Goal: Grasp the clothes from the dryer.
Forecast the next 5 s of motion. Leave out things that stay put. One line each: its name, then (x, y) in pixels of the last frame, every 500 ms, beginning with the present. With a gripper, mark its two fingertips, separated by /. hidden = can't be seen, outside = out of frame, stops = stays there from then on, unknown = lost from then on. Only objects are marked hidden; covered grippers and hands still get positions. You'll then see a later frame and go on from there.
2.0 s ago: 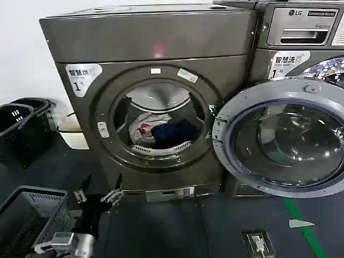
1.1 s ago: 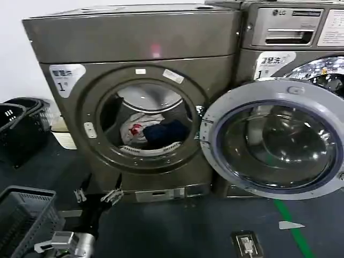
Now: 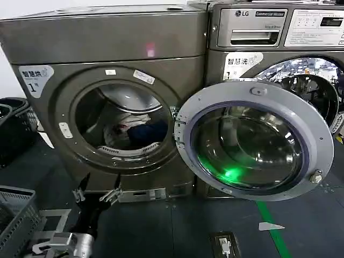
white garment with red print: (125, 131) (125, 132) (124, 138) (122, 144) (119, 152) (116, 160) (113, 168) (111, 174) stops
robot's left gripper: (94, 168)/(118, 167) (90, 166)/(115, 165) (91, 166)/(115, 165) (91, 167)/(115, 166) (90, 166)/(114, 165) (89, 167)/(113, 165) (89, 167)/(113, 165) (88, 165)/(113, 164) (90, 152)/(112, 150) (102, 128)/(120, 126) (115, 115)/(131, 117)

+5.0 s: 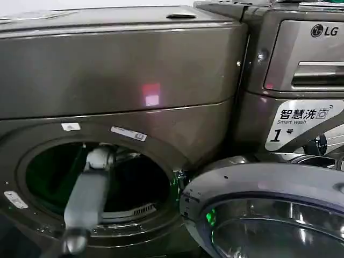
white garment with red print: (111, 174) (111, 174) (111, 174) (111, 174) (111, 174) (110, 174) (109, 175) (109, 175) (110, 173) (112, 169) (113, 167)
robot's left gripper: (115, 115)/(131, 117) (130, 122)/(139, 133) (126, 134)/(127, 148) (118, 144)/(115, 158) (118, 153)/(115, 167) (114, 160)/(111, 174) (115, 170)/(115, 171) (115, 172)/(115, 172) (122, 166)/(122, 166) (123, 141)/(123, 141) (125, 120)/(125, 120)

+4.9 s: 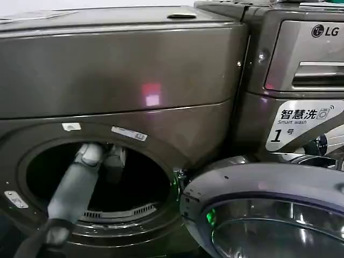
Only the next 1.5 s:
robot's left gripper: (125, 122)/(125, 122) (121, 111)/(121, 111) (114, 117)/(114, 117) (112, 117)/(112, 117)

